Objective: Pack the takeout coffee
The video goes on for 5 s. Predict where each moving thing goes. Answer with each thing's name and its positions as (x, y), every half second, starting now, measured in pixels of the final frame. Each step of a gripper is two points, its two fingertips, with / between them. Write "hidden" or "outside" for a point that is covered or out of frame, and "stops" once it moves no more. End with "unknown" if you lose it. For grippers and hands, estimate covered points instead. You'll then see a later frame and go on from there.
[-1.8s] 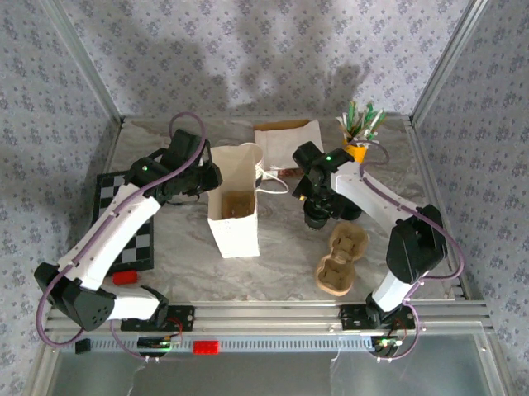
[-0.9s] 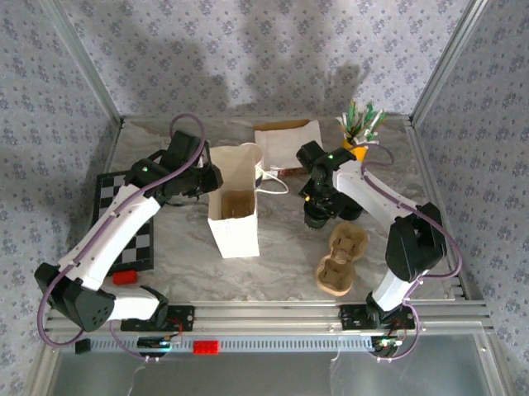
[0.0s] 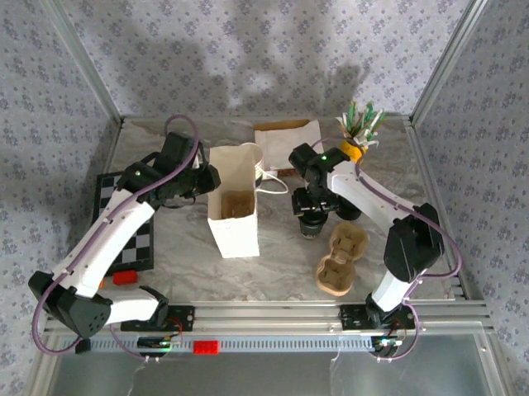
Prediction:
white paper bag: (235, 201) (235, 201) (235, 201) (235, 201) (235, 201) (236, 201) (251, 201) (253, 199) (258, 198) (266, 199) (269, 201)
black lidded coffee cup: (312, 222) (310, 221) (309, 221) (311, 221) (318, 218) (324, 214) (310, 188) (301, 185) (288, 184) (275, 186) (270, 192)
brown pulp cup carrier: (238, 213) (238, 213) (238, 213) (238, 213) (238, 213) (238, 213) (253, 214) (253, 210) (255, 209) (263, 209) hidden
robot's left gripper: (208, 181)/(214, 179) (208, 181)/(215, 179) (208, 182)/(215, 179) (208, 182)/(216, 180) (205, 187)/(217, 184) (217, 190)/(218, 190) (227, 190)/(227, 190) (228, 185)/(229, 185) (232, 183)/(233, 183) (243, 185)/(243, 185) (240, 190)/(240, 190)
robot's right gripper: (301, 213)/(324, 211) (297, 215)/(324, 213) (298, 215)/(323, 214) (299, 214)/(324, 213) (307, 211)/(330, 210) (316, 205)/(341, 205) (305, 181)/(330, 180) (300, 179)/(323, 177) (298, 178)/(321, 176) (268, 180)/(292, 176) (259, 194)/(282, 189)

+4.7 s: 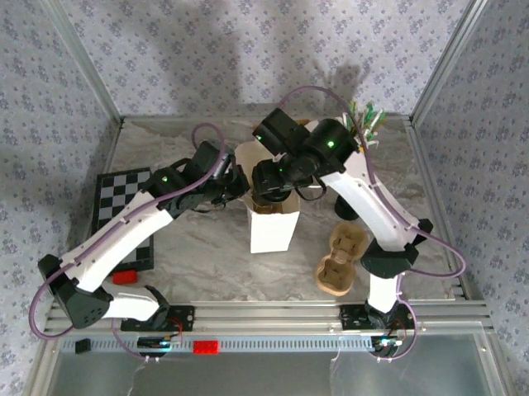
black lidded coffee cup: (271, 188) (269, 195) (267, 201) (266, 206) (266, 208) (266, 210) hidden hidden hidden hidden hidden
robot's left gripper: (244, 185)/(244, 184) (240, 192)/(240, 192) (233, 196)/(236, 194) (235, 188)/(237, 187) stops
robot's right gripper: (263, 184)/(286, 180) (257, 199)/(279, 194) (255, 202)/(277, 197) (257, 205)/(278, 200) (259, 213)/(279, 207) (257, 216)/(277, 211) (266, 224)/(286, 218) (266, 224)/(286, 219) (266, 223)/(286, 219) (264, 222)/(284, 218) (262, 220)/(282, 216)

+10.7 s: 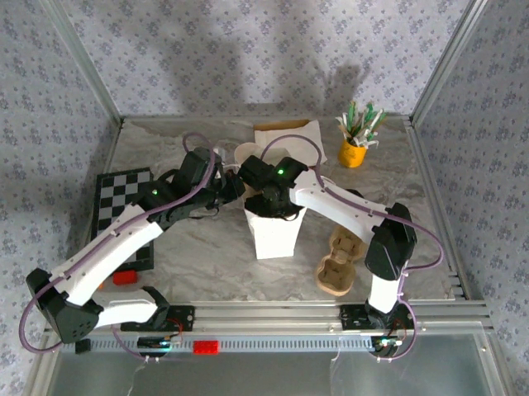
robot's left gripper: (239, 186)/(241, 185) (240, 185)/(241, 184) (239, 185)/(241, 185) (239, 184)/(241, 184) (239, 184)/(241, 183) (235, 182)/(245, 179) (224, 179)/(237, 174) (220, 176)/(233, 171) (188, 165)/(203, 159) (172, 162)/(192, 156) (170, 159)/(192, 153)
robot's right gripper: (257, 217)/(288, 212) (256, 213)/(289, 208) (256, 208)/(288, 204) (256, 204)/(289, 200) (259, 195)/(289, 193) (263, 189)/(292, 187) (269, 184)/(297, 182) (275, 180)/(302, 178) (304, 154)/(330, 156) (338, 137)/(359, 138) (336, 128)/(351, 125)

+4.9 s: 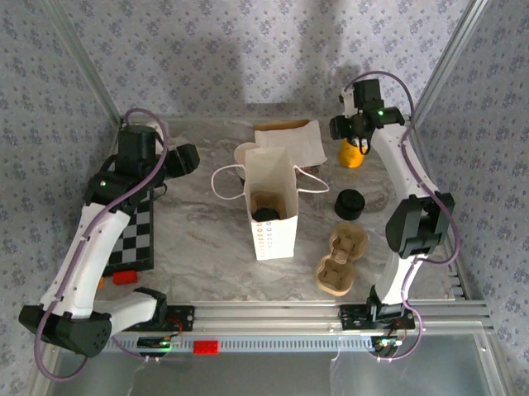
robot's left gripper: (169, 160)/(191, 153) (170, 158)/(193, 151) (170, 158)/(193, 151) (172, 173)/(195, 166) (175, 183)/(199, 176) (178, 181)/(202, 174) (183, 173)/(207, 166) (177, 165)/(201, 157) (174, 164)/(199, 155) stops
robot's right gripper: (336, 130)/(353, 127) (342, 121)/(345, 120) (348, 104)/(349, 104) (328, 103)/(329, 103) (309, 124)/(309, 123) (273, 150)/(287, 147) (330, 148)/(346, 155) (325, 160)/(334, 164) (322, 158)/(330, 162) (318, 154)/(324, 157) (316, 156)/(322, 159)

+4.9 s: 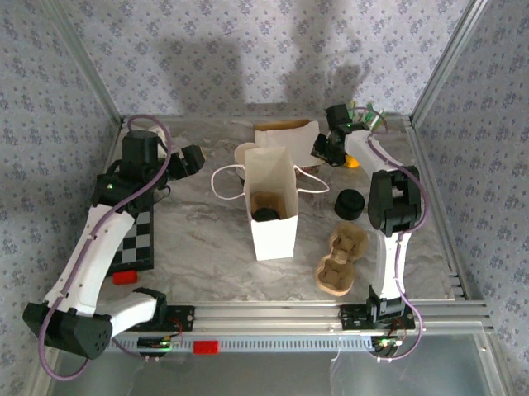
white napkin: (290, 146) (296, 146) (303, 146) (313, 147) (328, 149) (338, 151) (325, 152) (311, 156) (296, 166) (287, 165) (286, 161)
robot's left gripper: (171, 163)/(197, 154) (171, 163)/(197, 154) (169, 160)/(195, 152) (199, 142)/(226, 145) (293, 141)/(319, 157) (327, 149)/(328, 149) (338, 144)/(338, 144) (312, 140)/(312, 140) (302, 148)/(302, 148) (299, 148)/(299, 148) (272, 133)/(280, 143)
robot's right gripper: (316, 155)/(322, 158) (320, 158)/(321, 158) (316, 150)/(317, 150) (329, 108)/(329, 108) (349, 105)/(349, 105) (359, 115)/(359, 115) (363, 108)/(375, 117) (345, 141)/(363, 137) (302, 177)/(318, 141) (287, 170)/(296, 144) (294, 147)/(294, 146)

